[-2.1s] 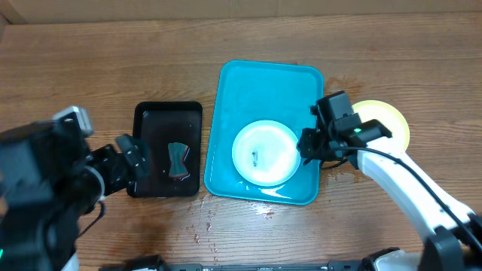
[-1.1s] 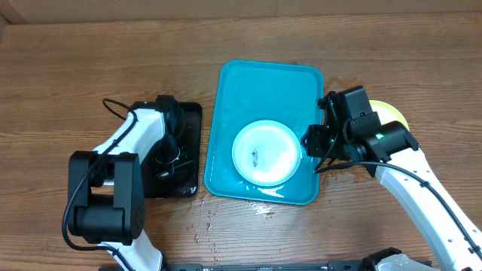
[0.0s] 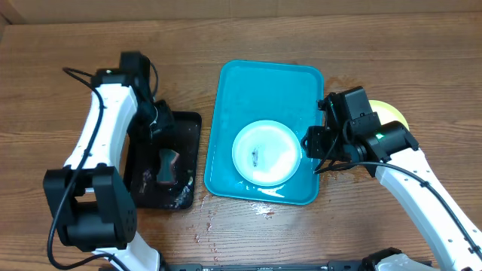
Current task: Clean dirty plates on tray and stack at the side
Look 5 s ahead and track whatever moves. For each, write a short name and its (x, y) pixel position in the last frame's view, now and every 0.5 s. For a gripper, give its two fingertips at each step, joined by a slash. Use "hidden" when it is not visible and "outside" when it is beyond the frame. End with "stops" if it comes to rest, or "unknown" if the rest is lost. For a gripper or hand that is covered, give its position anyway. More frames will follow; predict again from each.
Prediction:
green sponge: (167, 166) (167, 166) (183, 148) (183, 149) (183, 148) (177, 140) (180, 134) (216, 143) (252, 152) (257, 155) (272, 158)
robot's left gripper: (153, 141)/(172, 131) (168, 180)/(169, 180) (162, 160)/(180, 154) (167, 156)/(180, 151) (164, 142)/(179, 136) (182, 156)/(182, 156) (166, 116)/(166, 116) (224, 110)/(224, 110) (263, 148)/(263, 148) (243, 146)/(243, 146) (279, 154)/(280, 154)
robot's right gripper: (303, 144)/(316, 145) (306, 145)/(322, 146) (305, 146)/(322, 147) (304, 144)/(321, 145) (303, 142)/(321, 143) (299, 139)/(316, 140) (298, 151)/(304, 151) (299, 153)/(299, 153) stops

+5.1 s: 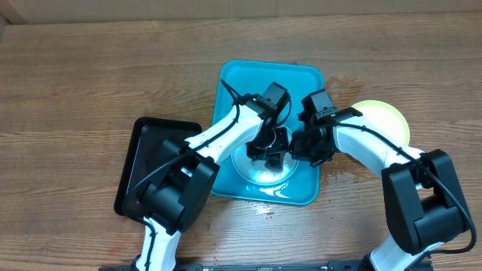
light blue plate: (265, 152) (264, 153) (264, 153) (264, 153) (264, 153) (265, 153) (270, 154) (325, 101) (253, 118) (185, 134) (160, 142)
green sponge: (275, 159) (249, 156) (259, 151) (264, 159) (233, 153) (208, 150) (181, 178) (180, 178) (180, 178) (180, 178) hidden
robot's left gripper: (276, 160)/(276, 160) (231, 159)/(231, 159) (271, 138)/(272, 138) (263, 165)/(263, 165) (235, 156)/(235, 156) (170, 135)/(170, 135) (169, 166)/(181, 162) (160, 134)/(186, 125) (128, 131)/(169, 113) (103, 141)/(150, 119) (101, 143)/(148, 122)
robot's right gripper: (297, 156)/(298, 156) (297, 157)/(297, 157) (297, 157)/(297, 157) (297, 157)/(297, 157) (297, 157)/(297, 157) (297, 157)/(297, 157) (303, 158)/(303, 158) (361, 113)/(361, 113) (312, 118)/(312, 118) (220, 123)/(221, 123) (194, 133)/(195, 133)

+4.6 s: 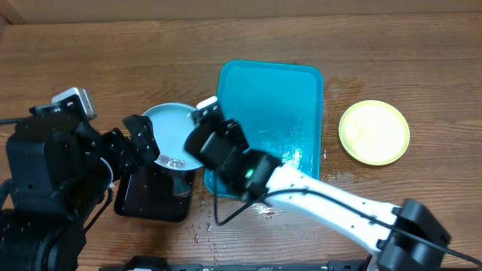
light blue plate: (175, 136) (157, 143) (154, 143) (190, 118) (257, 85) (367, 113) (376, 130) stops
green sponge: (180, 178) hidden hidden hidden (180, 178) (180, 178) (180, 178) (181, 175) (181, 171) (185, 156) (185, 149)
small black tray: (159, 169) (159, 169) (159, 169) (159, 169) (159, 169) (159, 169) (159, 169) (160, 166) (161, 162) (164, 147) (165, 141)
robot's left gripper: (102, 143)/(148, 121) (101, 142)/(148, 120) (100, 135)/(147, 114) (100, 134)/(147, 113) (100, 135)/(147, 114) (102, 141)/(150, 121) (123, 146)/(164, 133) (169, 139)/(169, 139) (182, 131)/(182, 131) (181, 99)/(181, 99) (182, 81)/(182, 81)
robot's right gripper: (214, 126)/(214, 126) (194, 133)/(194, 133) (186, 131)/(186, 131) (201, 121)/(201, 121) (292, 89)/(292, 89) (413, 139)/(413, 139) (373, 130)/(384, 139) (316, 137)/(325, 138) (317, 139)/(325, 141) (315, 140)/(324, 142) (316, 140)/(333, 143)

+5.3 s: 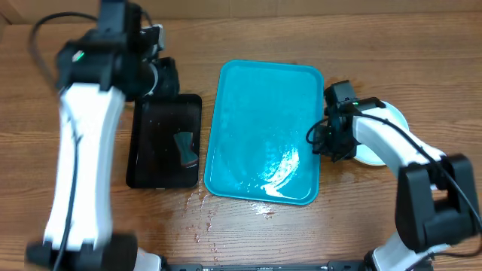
robot's left gripper: (169, 88)/(179, 86) (143, 99)/(170, 97) (143, 103)/(172, 100) (143, 107)/(172, 104) (142, 109)/(173, 106) (142, 106)/(174, 103) (143, 105)/(174, 102) (136, 111)/(183, 107) stops
robot's right gripper: (315, 151)/(331, 154) (319, 155)/(320, 155) (322, 141)/(323, 141) (323, 150)/(323, 150) (312, 154)/(321, 155) (318, 152)/(326, 151) (294, 174)/(296, 173) (269, 115)/(304, 97) (294, 129)/(333, 109) (339, 149)/(379, 138) (333, 159)/(368, 151)

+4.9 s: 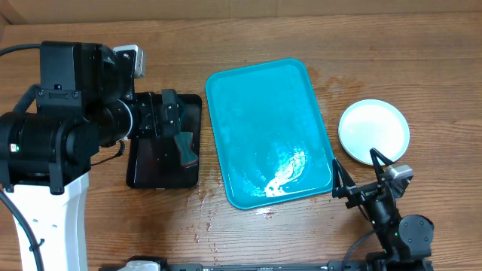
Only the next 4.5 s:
robot's left gripper: (137, 111)/(183, 107) (137, 111)/(183, 107) (136, 111)/(183, 108) (109, 94)/(163, 95) (133, 146)/(178, 153) (143, 154)/(183, 159) stops

